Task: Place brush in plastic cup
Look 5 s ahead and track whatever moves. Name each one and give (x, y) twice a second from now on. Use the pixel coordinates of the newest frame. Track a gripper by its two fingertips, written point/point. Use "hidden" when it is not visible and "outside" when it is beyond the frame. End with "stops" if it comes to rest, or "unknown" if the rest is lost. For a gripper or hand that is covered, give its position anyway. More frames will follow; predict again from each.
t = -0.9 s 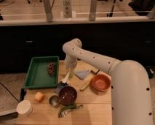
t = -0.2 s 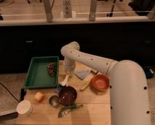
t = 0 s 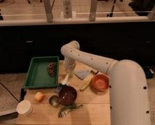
white dish brush with dark blue bristles: (64, 82) (65, 79) (65, 77) (66, 76) (68, 76) (71, 78) stops
robot's right gripper: (68, 75)/(68, 75) (69, 73)/(68, 73) (69, 72)/(68, 71) (74, 72)/(65, 69) (77, 72)/(64, 67) (77, 72)/(63, 68) (76, 73)/(63, 69) (76, 72)/(62, 67) stops

